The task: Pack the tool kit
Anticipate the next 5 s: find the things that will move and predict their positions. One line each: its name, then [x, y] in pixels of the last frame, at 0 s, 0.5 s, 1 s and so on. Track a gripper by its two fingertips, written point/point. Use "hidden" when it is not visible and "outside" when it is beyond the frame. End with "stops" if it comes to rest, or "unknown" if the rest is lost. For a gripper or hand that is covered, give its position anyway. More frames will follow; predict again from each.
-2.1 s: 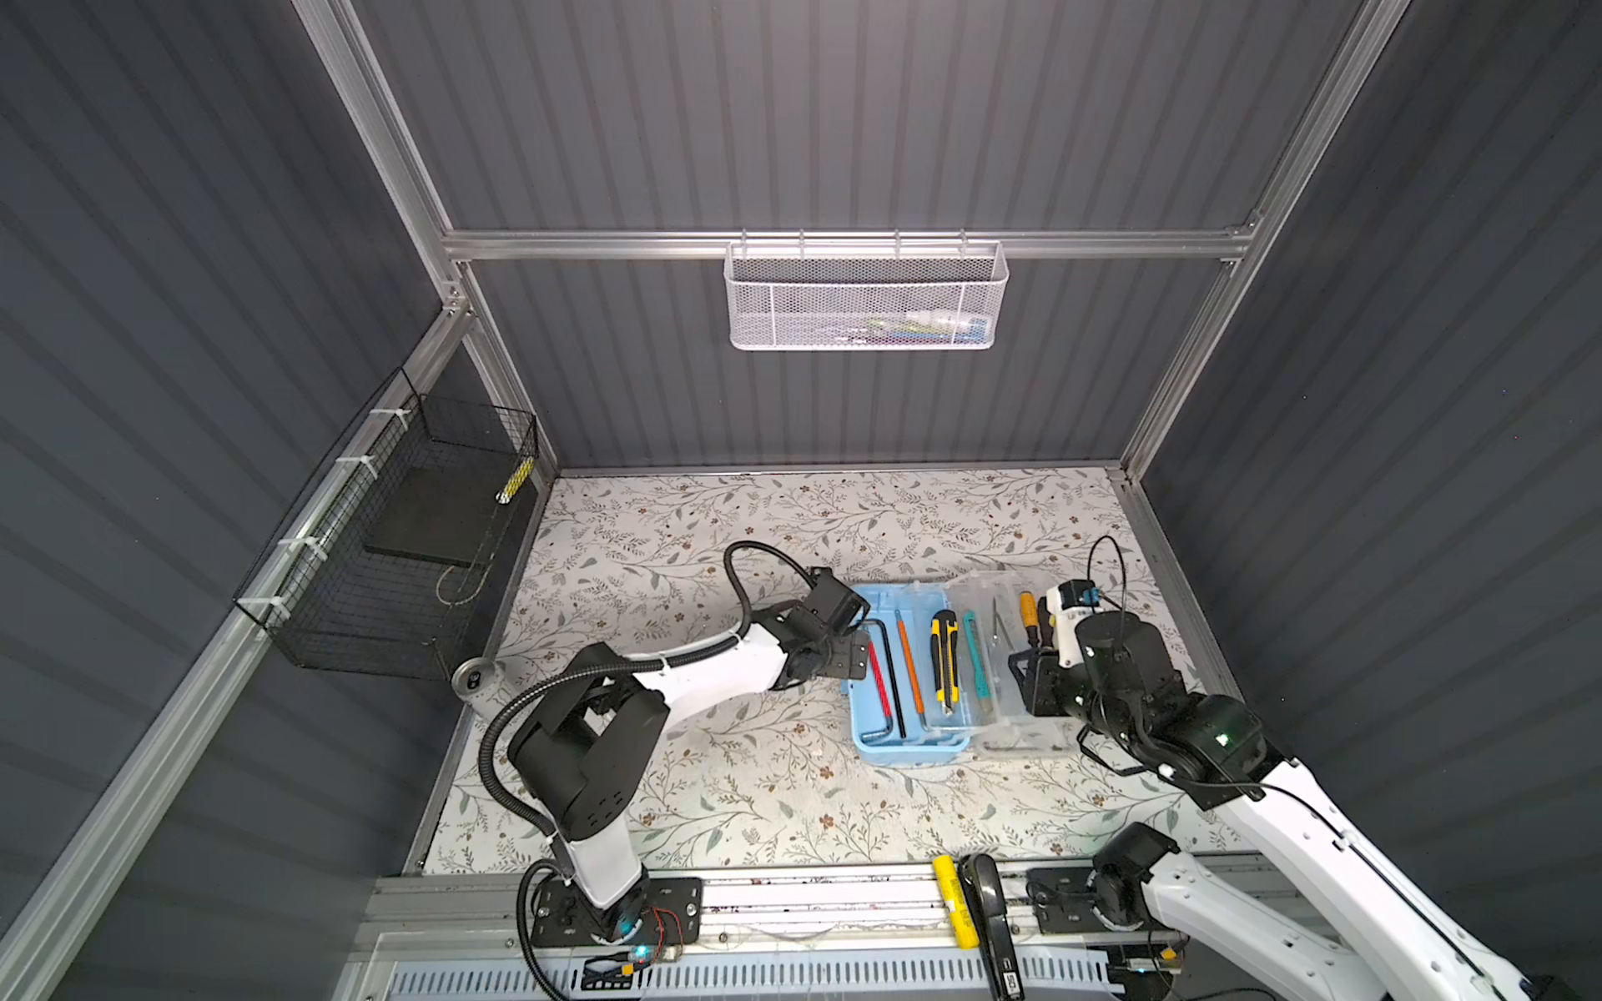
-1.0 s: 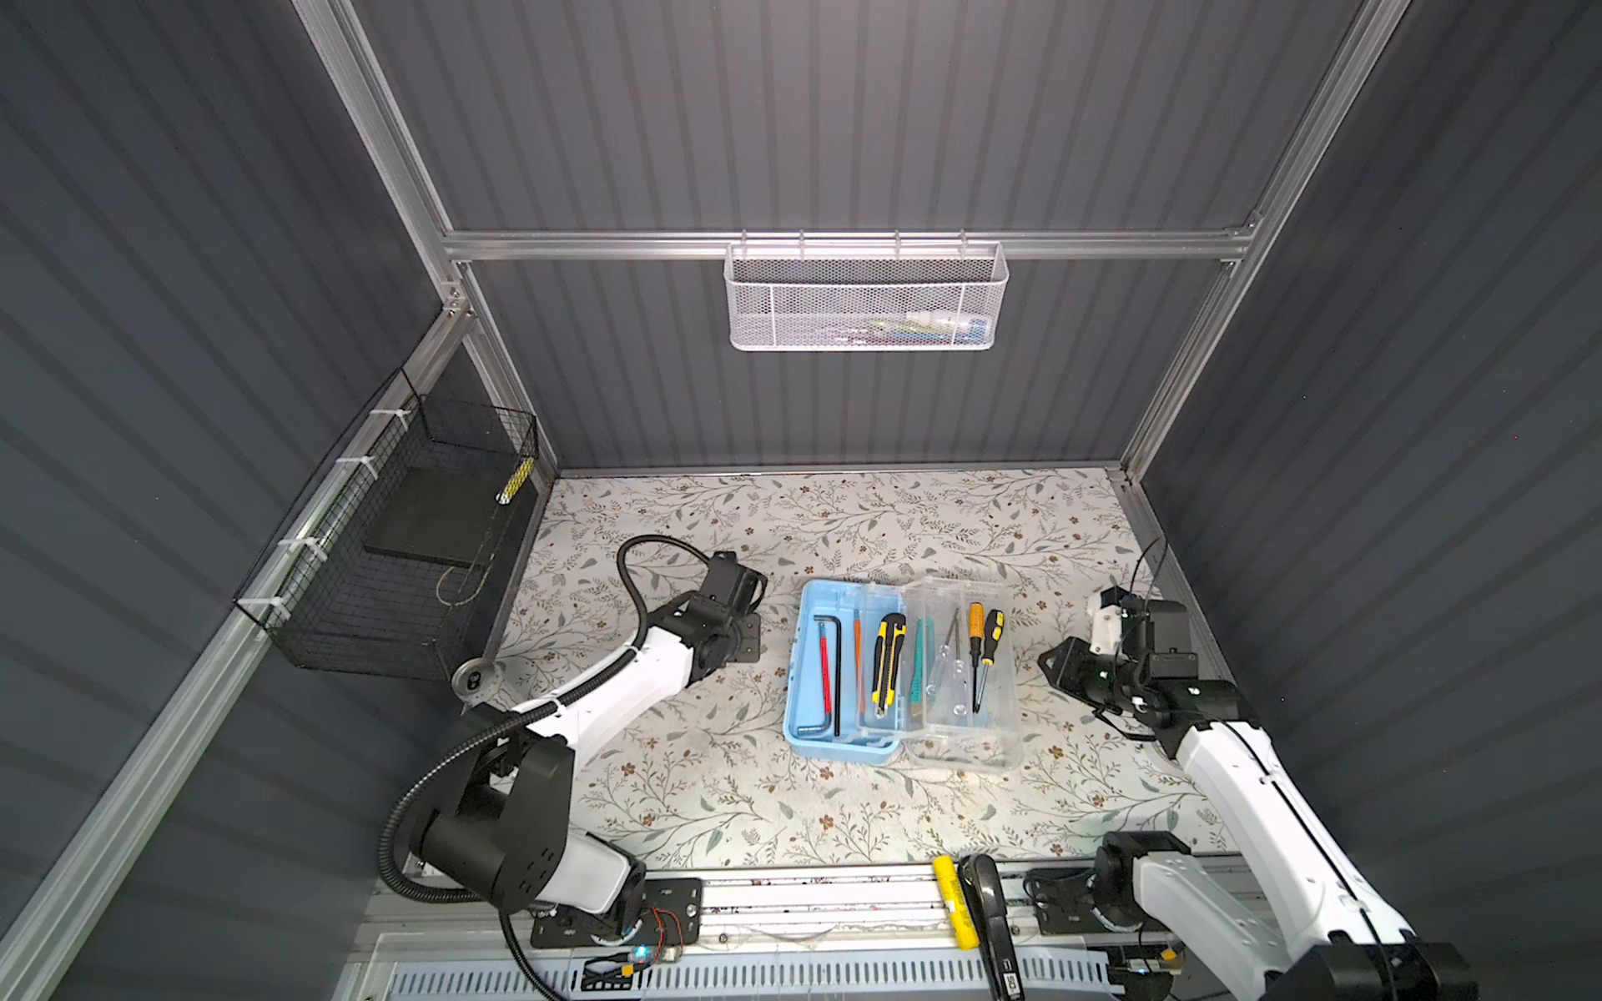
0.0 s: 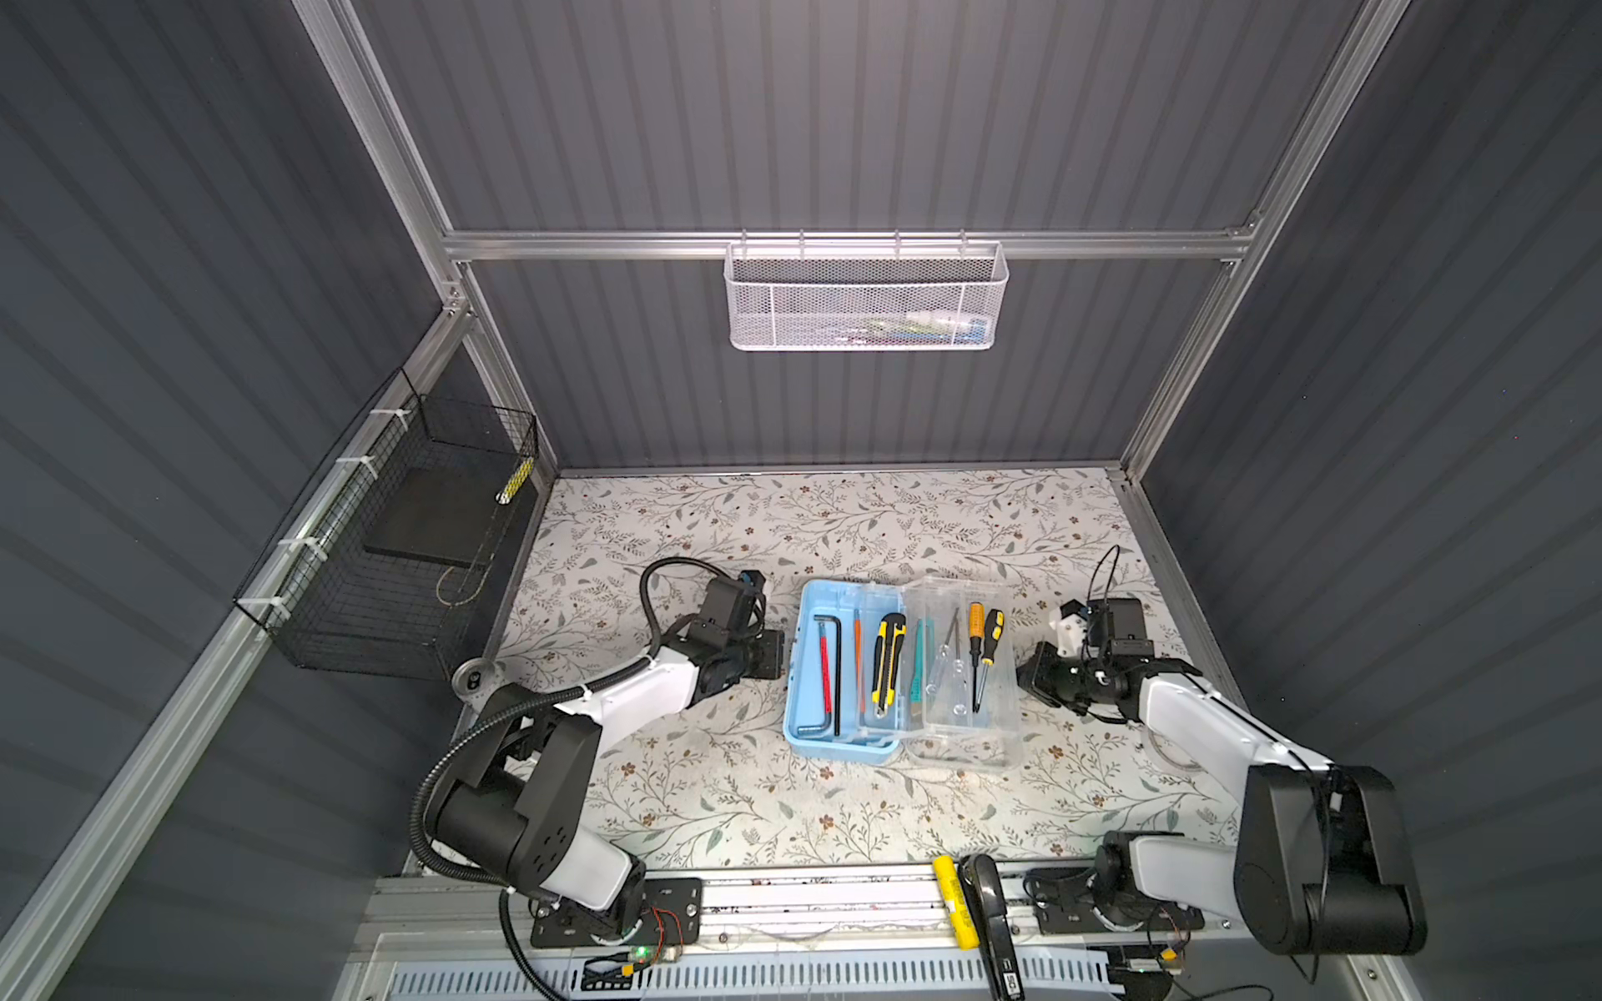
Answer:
blue toolbox with clear lid: [901, 673] [891, 671] [886, 671] [889, 671] [891, 671] [888, 670] [879, 665] [884, 661] [886, 659] [877, 660] [864, 665]
robot's left gripper: [777, 650]/[778, 650] [785, 650]/[786, 650] [783, 651]/[784, 651] [786, 656]/[787, 656] [787, 656]/[788, 656] [785, 655]/[786, 655] [780, 653]/[781, 653] [780, 655]/[781, 655] [786, 662]/[787, 662] [784, 665]/[786, 665] [780, 689]/[780, 689]
robot's right gripper: [1014, 674]/[1015, 674] [1004, 670]/[1005, 670] [996, 666]/[996, 666] [1026, 666]/[1027, 666] [1017, 691]/[1017, 691] [996, 680]/[997, 680] [992, 669]/[992, 669] [992, 654]/[992, 654] [984, 647]/[984, 647] [950, 628]/[950, 628] [903, 612]/[903, 612]

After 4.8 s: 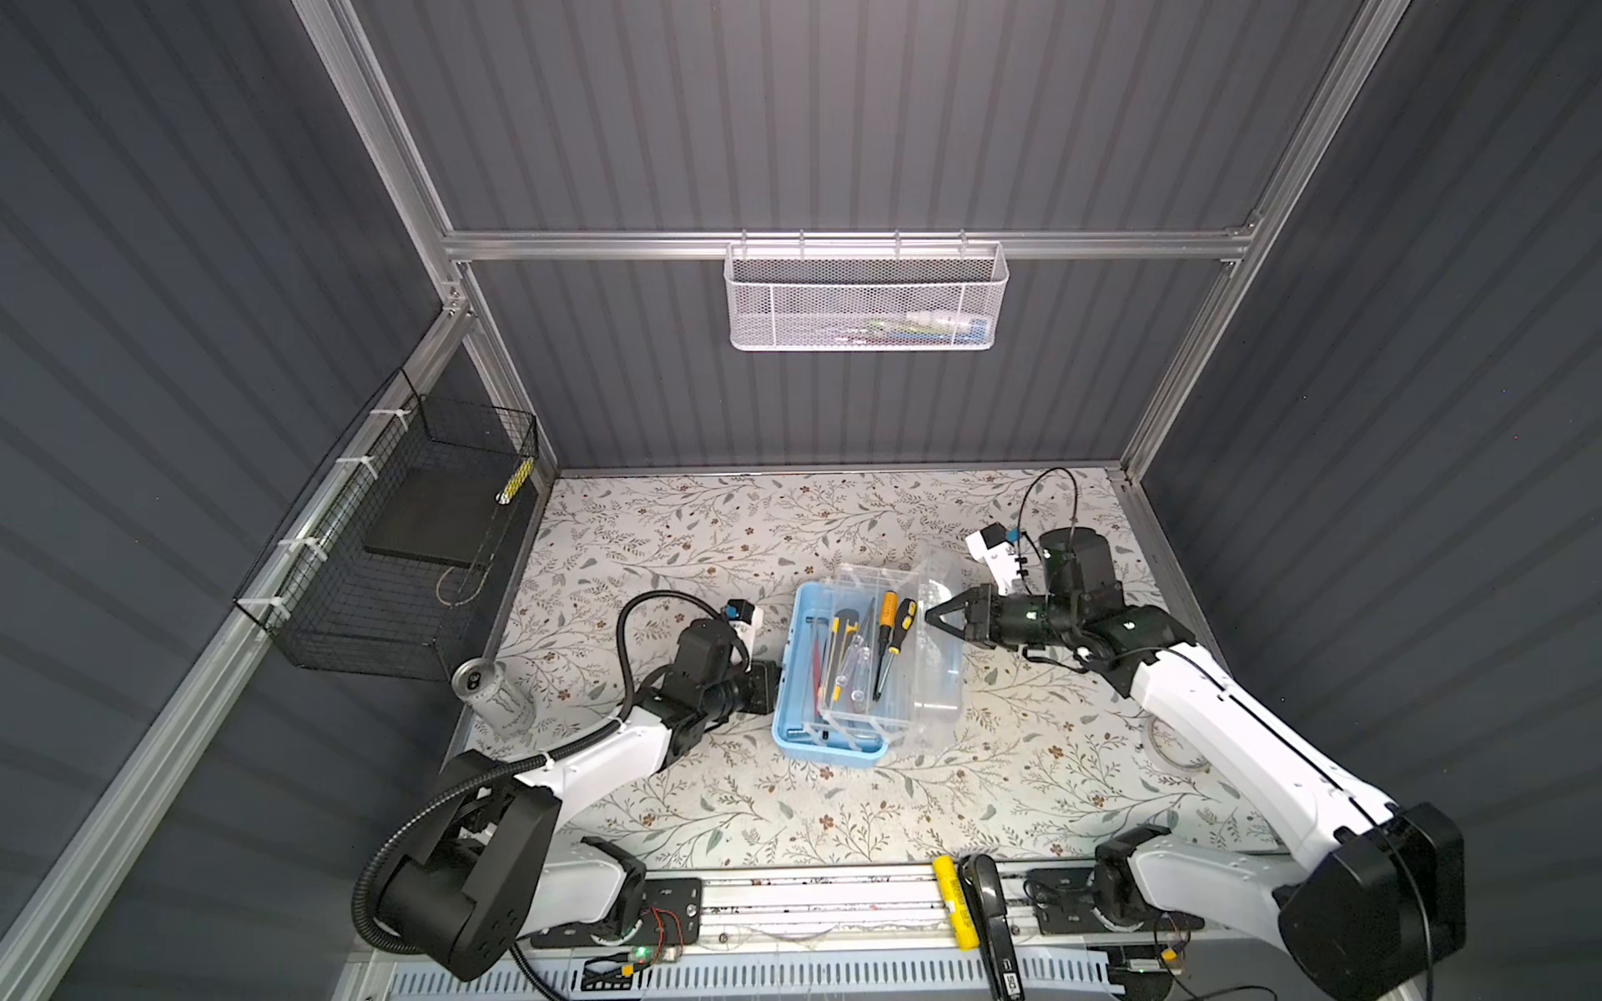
blue toolbox with clear lid: [869, 663] [858, 667] [841, 673] [834, 668] [834, 668] [835, 668] [848, 670] [867, 673] stops
robot's left gripper: [782, 673]/[783, 673] [778, 688]/[778, 689] [764, 687]/[765, 687] [742, 656]/[760, 656] [761, 660]/[805, 666] [772, 685]/[810, 693] [816, 708]/[850, 719] [794, 684]/[858, 708] [735, 705]/[798, 729] [771, 705]/[830, 732] [780, 707]/[837, 735]
robot's right gripper: [926, 618]/[926, 618] [883, 605]/[883, 605] [843, 597]/[844, 597] [840, 586]/[844, 586] [904, 658]/[925, 656] [887, 659]/[912, 656] [873, 632]/[895, 628] stops

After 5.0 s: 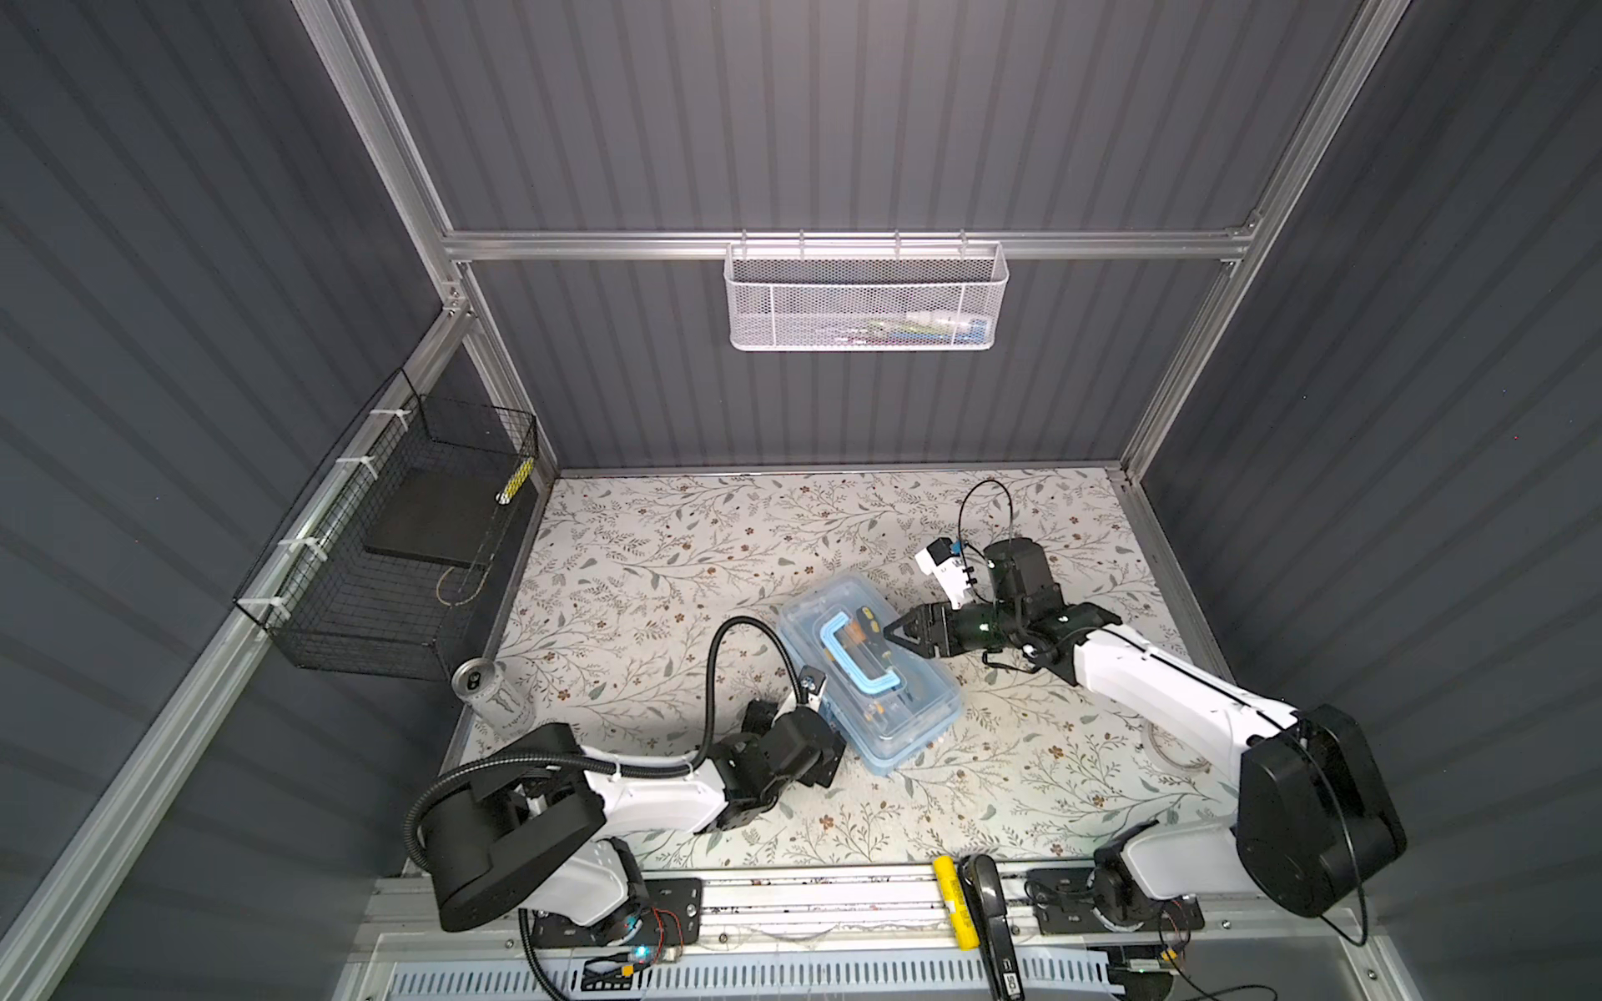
robot's left gripper: [780, 707]/[837, 735] [765, 697]/[824, 717] [731, 697]/[795, 707] [746, 690]/[808, 696] [765, 698]/[815, 696] [777, 705]/[815, 702] [789, 701]/[812, 699] [775, 716]/[828, 729] [771, 705]/[828, 722] [745, 698]/[803, 708] [735, 688]/[795, 691]

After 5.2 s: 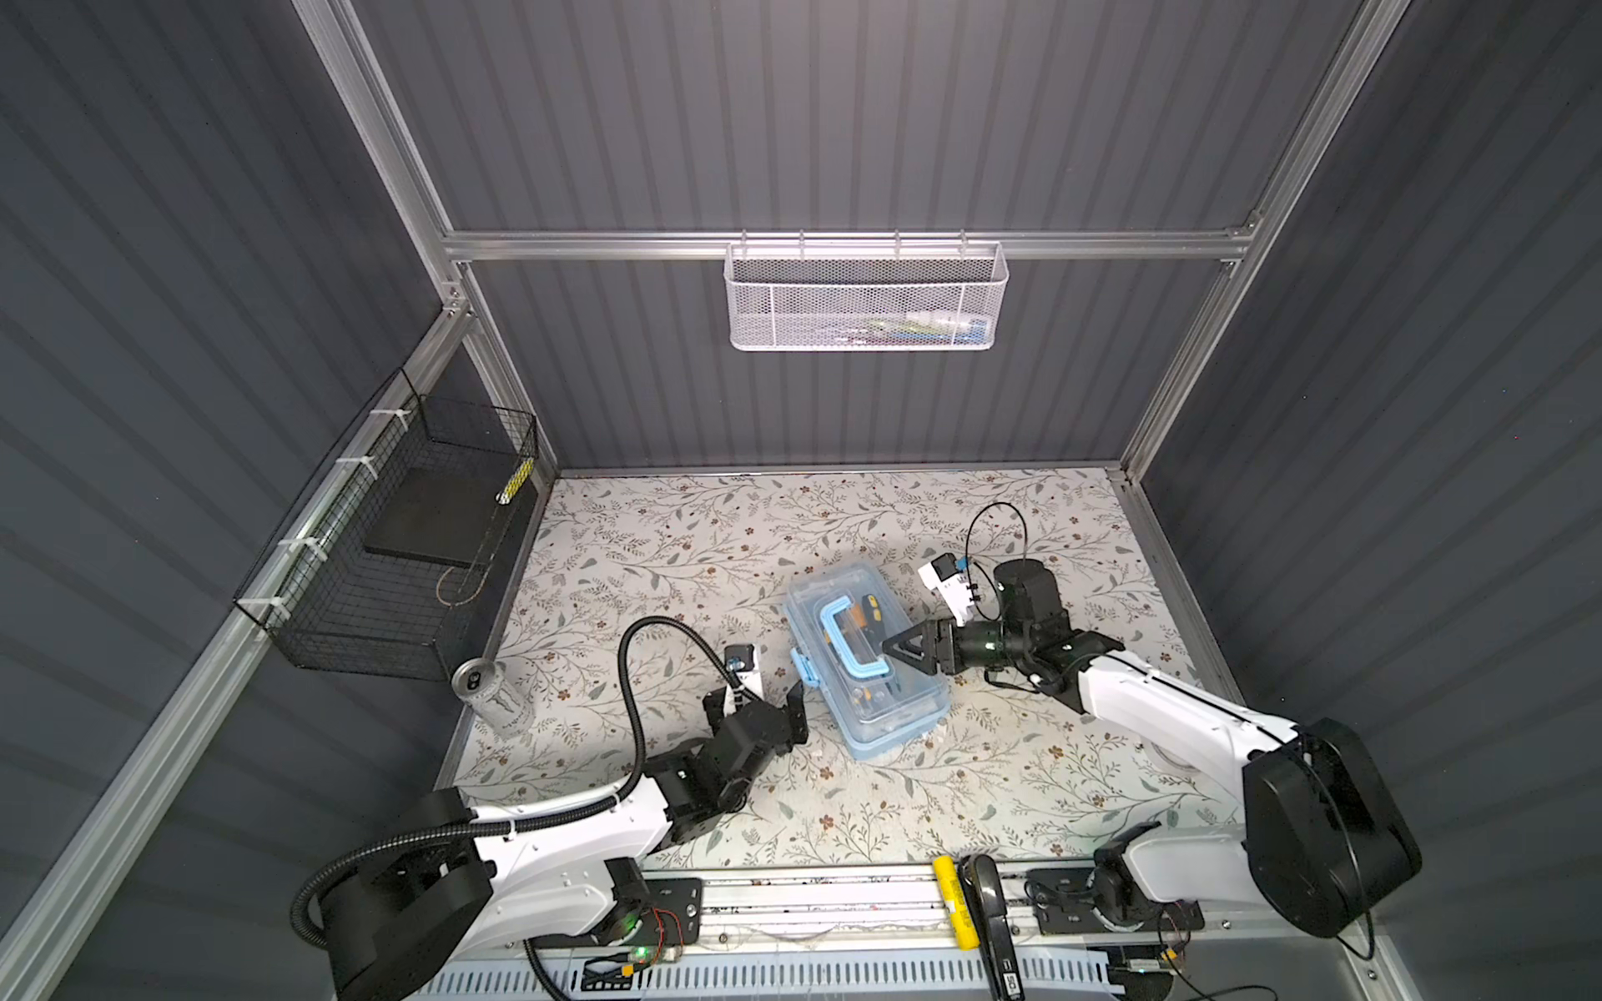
robot's left gripper: [744, 683]/[800, 684] [770, 687]/[799, 683] [793, 681]/[813, 677] [791, 674]/[808, 672] [789, 675]/[805, 672] [795, 673]/[804, 672] [797, 670]/[808, 669] [797, 671]/[807, 670] [769, 694]/[811, 696] [771, 703]/[829, 722] [748, 677]/[808, 689]

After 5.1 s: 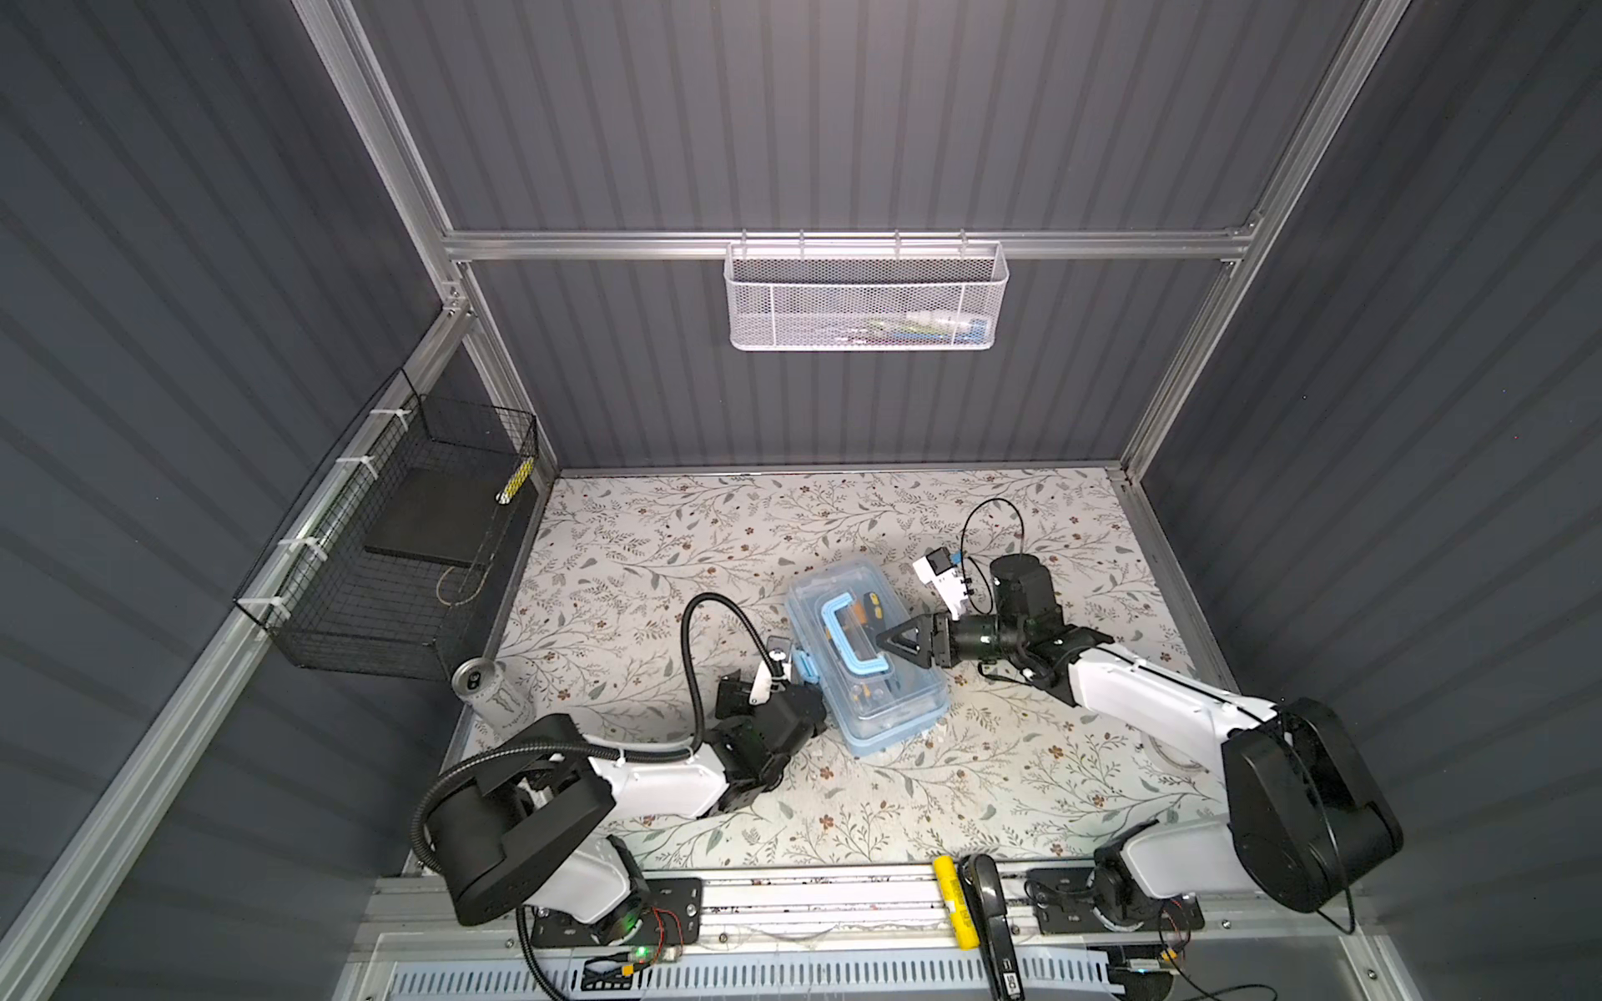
robot's left gripper: [741, 672]/[803, 681] [743, 669]/[801, 674] [762, 672]/[808, 667] [770, 672]/[809, 663] [775, 670]/[809, 663] [778, 679]/[812, 672] [757, 680]/[797, 671] [731, 706]/[769, 695] [759, 687]/[795, 681] [774, 674]/[809, 671] [762, 677]/[810, 672]

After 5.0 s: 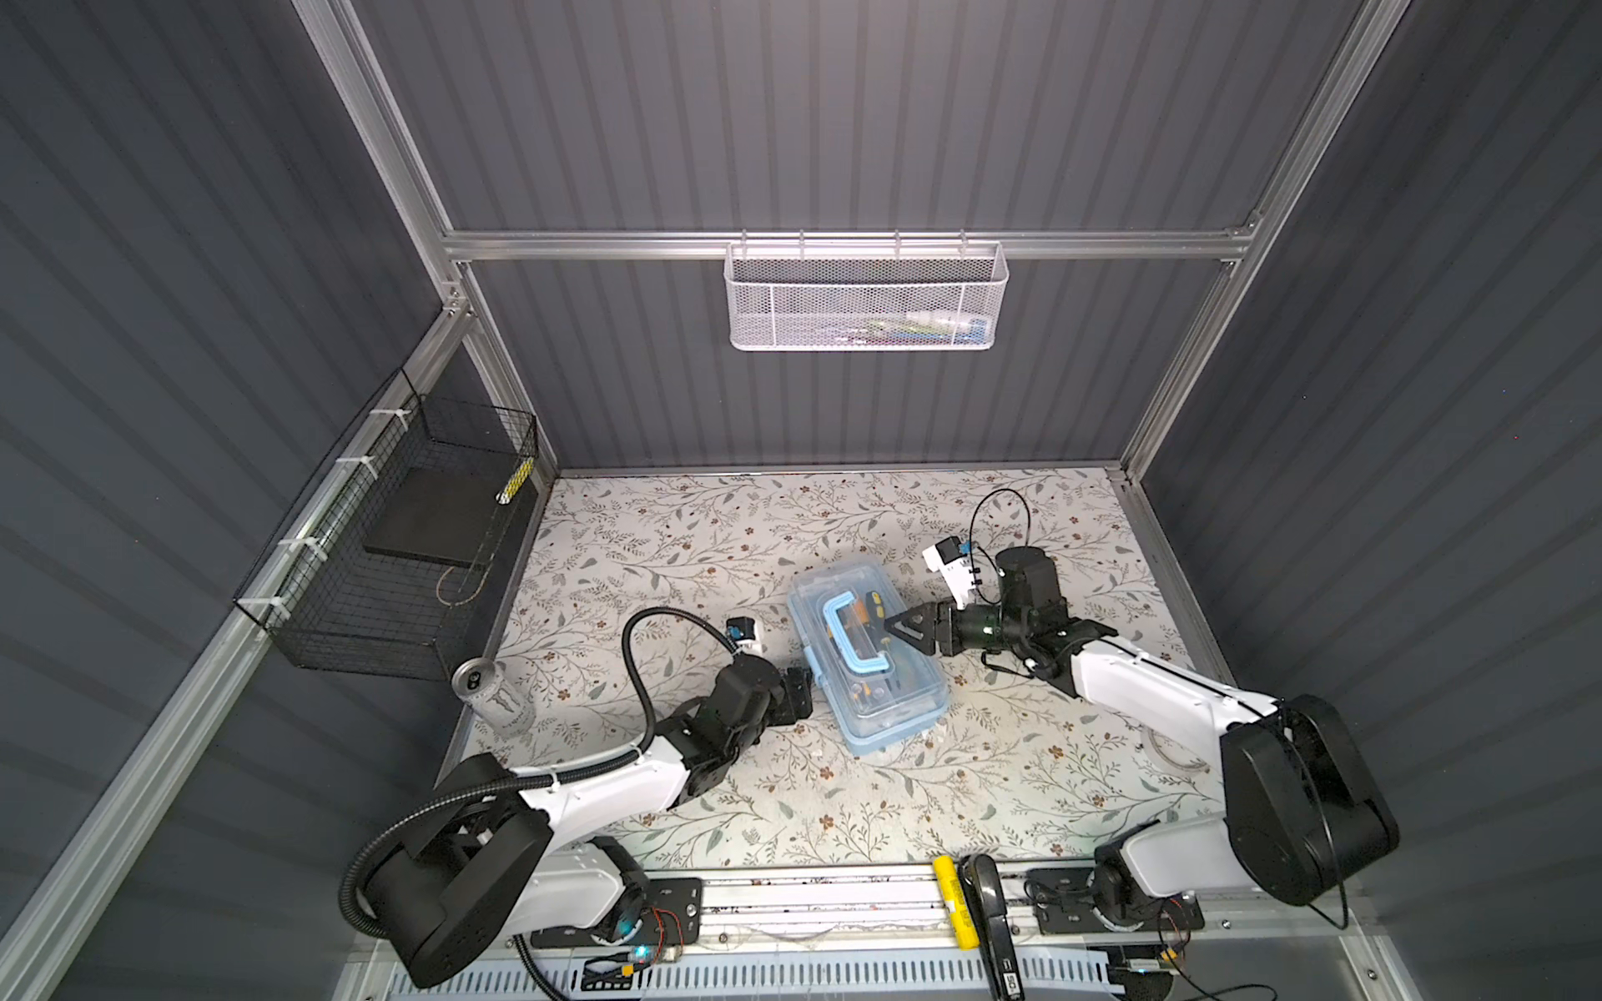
robot's left gripper: [762, 677]/[810, 672] [772, 665]/[821, 661] [779, 664]/[822, 661] [753, 687]/[792, 684] [749, 669]/[804, 670] [759, 690]/[816, 708] [762, 666]/[818, 681] [742, 651]/[802, 659] [757, 649]/[807, 643] [773, 660]/[808, 644] [784, 652]/[812, 640]

